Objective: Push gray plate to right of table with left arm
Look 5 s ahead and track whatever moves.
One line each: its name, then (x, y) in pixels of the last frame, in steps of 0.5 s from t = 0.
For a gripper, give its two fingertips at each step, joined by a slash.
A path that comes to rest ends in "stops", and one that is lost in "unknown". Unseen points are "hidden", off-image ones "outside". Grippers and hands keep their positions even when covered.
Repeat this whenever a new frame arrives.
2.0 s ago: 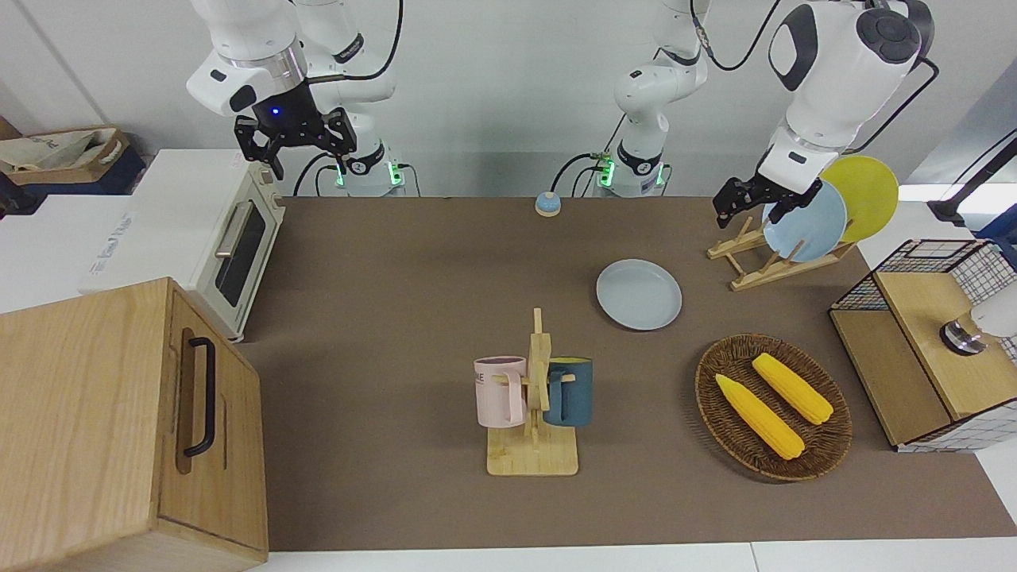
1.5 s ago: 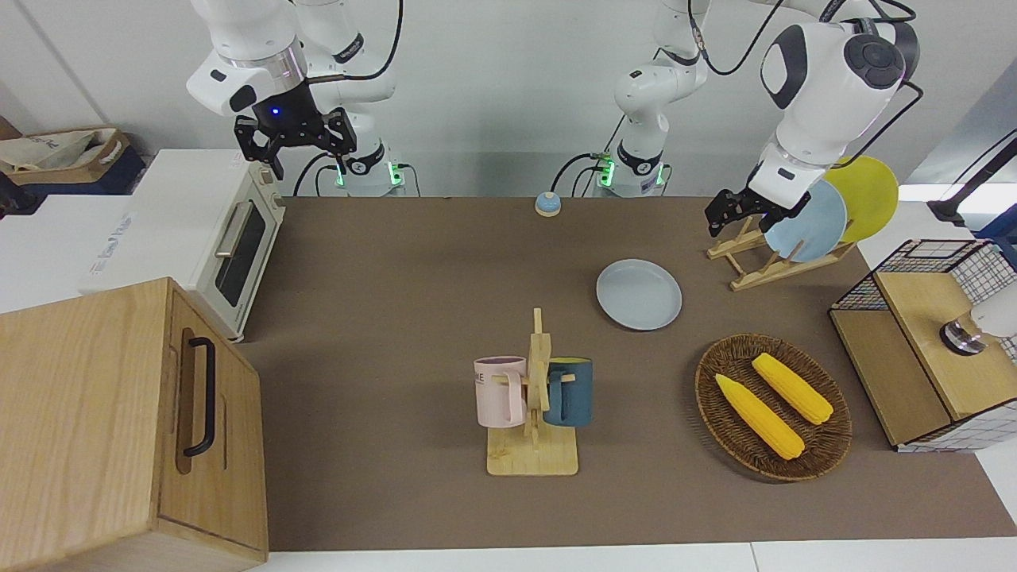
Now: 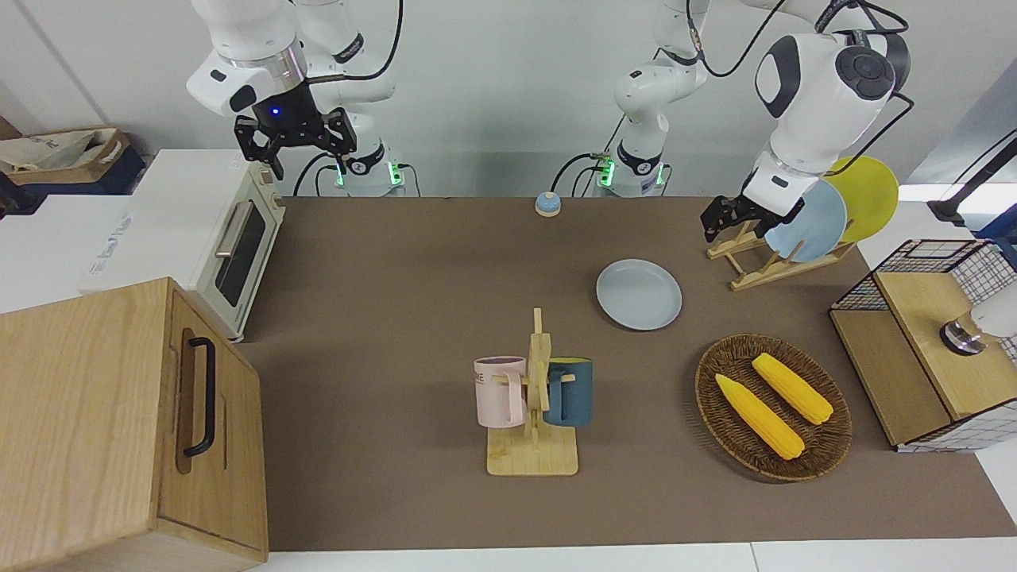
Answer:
robot's left gripper: (709, 236)/(755, 232) (702, 248)/(745, 245) (687, 269)/(729, 266) (681, 277)/(721, 273) (673, 283)/(712, 279) (661, 288)/(698, 284) (655, 289)/(689, 286) (658, 291)/(685, 288) (660, 292)/(682, 290) (669, 292)/(671, 292) (669, 292)/(670, 292)

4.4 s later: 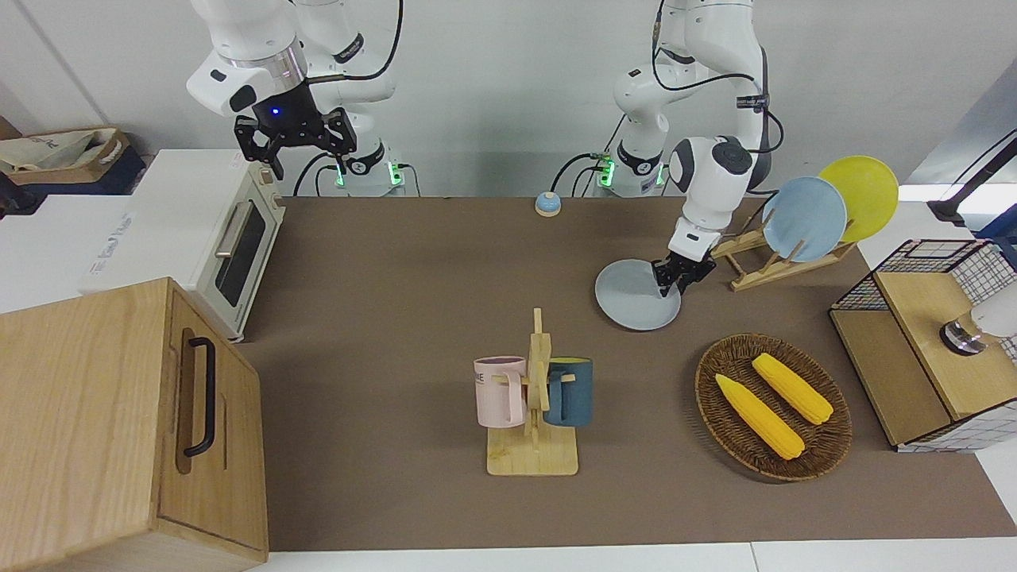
gray plate: (637, 294) (632, 296) (627, 297) (608, 300) (578, 297) (553, 293) (533, 290) (510, 289) (486, 288) (462, 288) (448, 288)
robot's left gripper: (666, 293)/(674, 292) (669, 292)/(670, 292) (661, 292)/(662, 292) (633, 289)/(634, 289) (608, 284)/(609, 284) (587, 278)/(588, 278) (560, 273)/(560, 272) (533, 268)/(534, 268) (515, 267)/(516, 266) (493, 265)/(494, 264) (475, 265)/(476, 265)

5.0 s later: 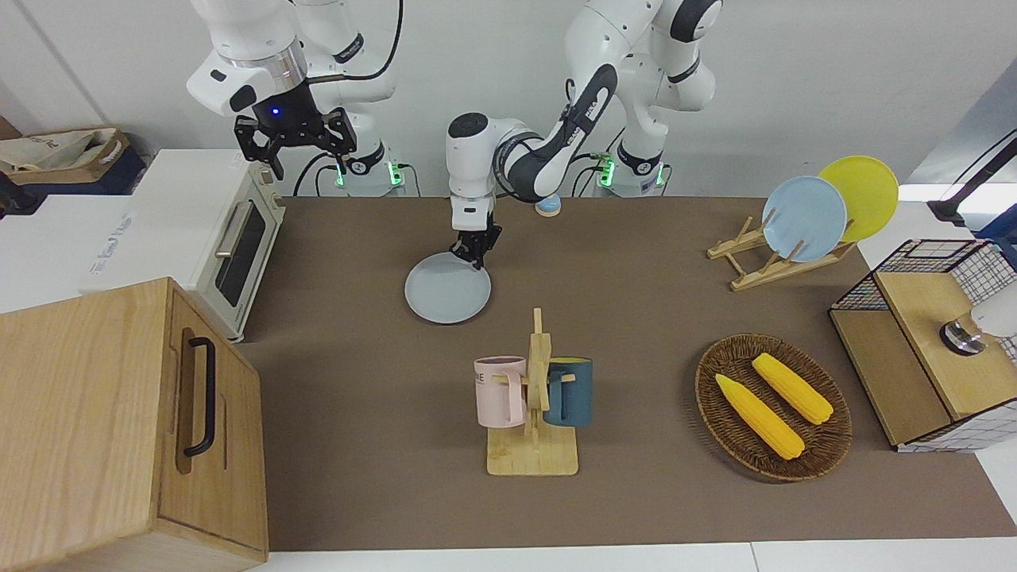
robot's left gripper: (475, 265)/(476, 265) (466, 266)/(467, 266) (459, 274)/(476, 262) (463, 278)/(492, 257) (492, 278)/(524, 258) (550, 265)/(586, 246) (614, 240)/(657, 225) (669, 229)/(716, 221) (703, 227)/(750, 222) stops

